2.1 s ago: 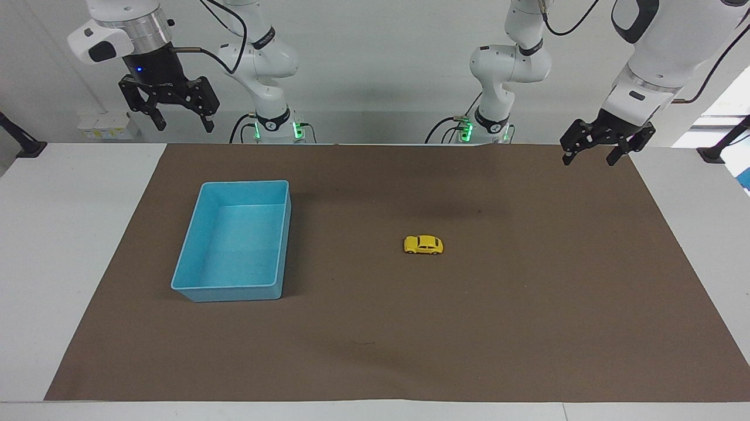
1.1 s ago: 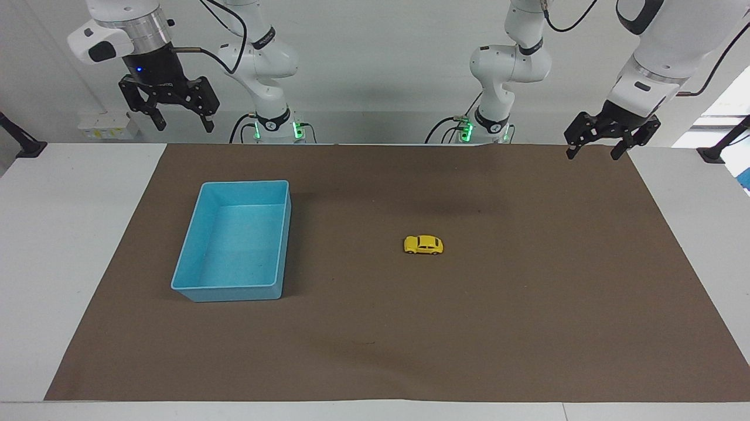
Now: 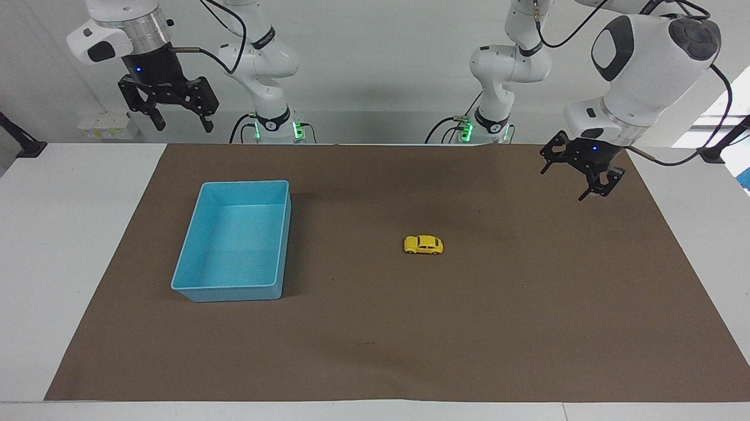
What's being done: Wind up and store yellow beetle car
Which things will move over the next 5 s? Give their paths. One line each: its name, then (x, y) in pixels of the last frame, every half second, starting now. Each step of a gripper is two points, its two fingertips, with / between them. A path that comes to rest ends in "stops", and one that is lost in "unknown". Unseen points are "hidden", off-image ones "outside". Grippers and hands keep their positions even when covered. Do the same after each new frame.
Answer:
yellow beetle toy car: (423, 244) (423, 244) (423, 244) (423, 244) (423, 244) (423, 245) (428, 246) (445, 248) (469, 251) (491, 255) (480, 255)
robot's left gripper: (546, 172)/(582, 195) (532, 193)/(554, 224) (502, 219)/(512, 251) (455, 230)/(459, 260) (427, 228)/(432, 255) (426, 234)/(429, 251) (429, 237)/(431, 250) (447, 238)/(450, 251) (473, 243)/(476, 256) (495, 246)/(499, 260) (505, 240)/(514, 268)

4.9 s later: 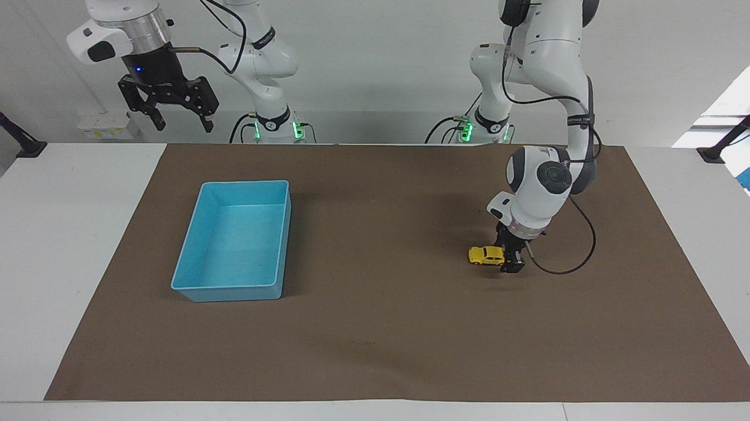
yellow beetle toy car: (487, 255) (433, 253) (316, 247) (306, 247) stops
robot's left gripper: (503, 240)/(510, 268) (529, 230)/(553, 257) (581, 222)/(623, 238) (585, 199)/(627, 202) (573, 170)/(614, 173) (571, 170)/(612, 172) (578, 169)/(619, 169) stops
robot's right gripper: (163, 127)/(208, 129) (163, 127)/(208, 129) (161, 126)/(206, 129) (167, 132)/(214, 122) (199, 142)/(234, 119) (242, 164)/(262, 135) (280, 214)/(287, 184) (290, 226)/(295, 198) (292, 235)/(297, 208) (301, 247)/(305, 220) (302, 251)/(305, 227)

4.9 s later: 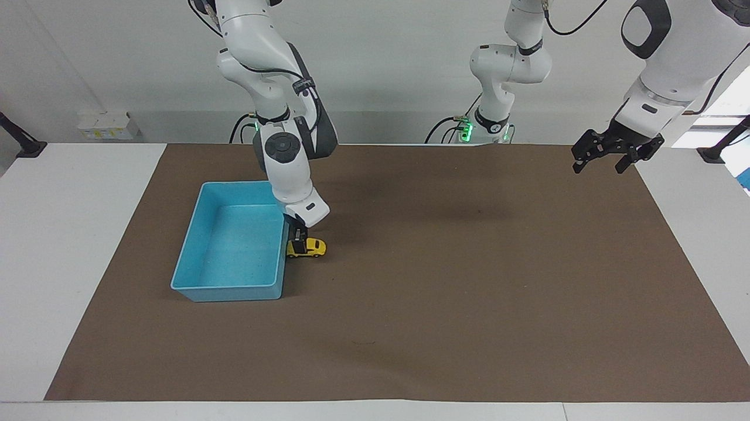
yellow beetle toy car: (306, 247) (306, 247) (311, 248) (318, 248) (319, 243) (302, 231) (258, 227) (241, 227) (240, 229) (246, 233) (251, 234)
robot's right gripper: (302, 250)/(305, 226) (304, 250)/(305, 238) (308, 251)/(309, 239) (318, 251)/(319, 239) (318, 247)/(319, 234) (305, 234)/(307, 220) (252, 231)/(255, 217) (237, 228)/(240, 215) (239, 234)/(241, 222) (243, 236)/(246, 224) (244, 239)/(247, 221)

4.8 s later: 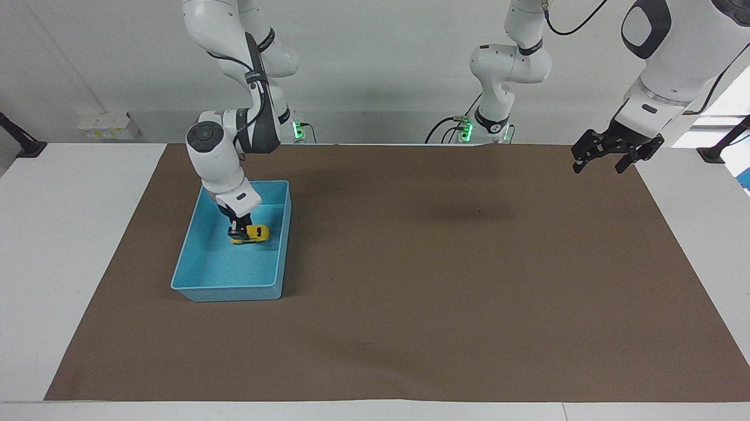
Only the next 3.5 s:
robot's right gripper: (244, 237)/(247, 223) (238, 242)/(243, 214) (227, 229)/(242, 200) (200, 199)/(236, 177) (198, 186)/(241, 176) (191, 169)/(234, 166) stops

